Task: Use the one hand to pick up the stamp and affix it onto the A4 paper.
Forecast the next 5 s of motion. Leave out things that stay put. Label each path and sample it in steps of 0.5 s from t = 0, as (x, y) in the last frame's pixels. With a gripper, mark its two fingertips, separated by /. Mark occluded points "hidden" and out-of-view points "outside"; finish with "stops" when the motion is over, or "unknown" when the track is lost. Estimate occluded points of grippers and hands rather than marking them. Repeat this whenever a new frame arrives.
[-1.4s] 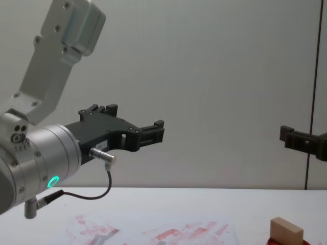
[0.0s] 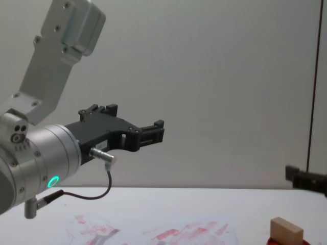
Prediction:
wooden block stamp: (286, 233) (286, 233) (286, 233) (286, 233) (284, 230) (269, 217) (250, 219) (239, 236) (237, 244) hidden (232, 244)
robot's right gripper: (286, 173)/(326, 162) (285, 211)/(322, 196) (276, 235)/(311, 219) (273, 237)/(295, 227) (276, 230)/(283, 226) (261, 214)/(269, 210) (240, 218)/(247, 213) (229, 239)/(236, 234) outside outside outside

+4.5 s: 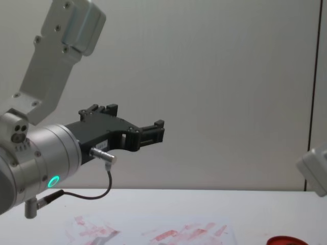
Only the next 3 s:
wooden block stamp: hidden (232, 244) (252, 207) (275, 205) (287, 220) (295, 232) (295, 234)
robot's right gripper: outside outside (242, 204)/(250, 199) (270, 205)/(277, 201) (283, 223)/(291, 219) (283, 234)/(295, 227) (272, 214)/(301, 201)

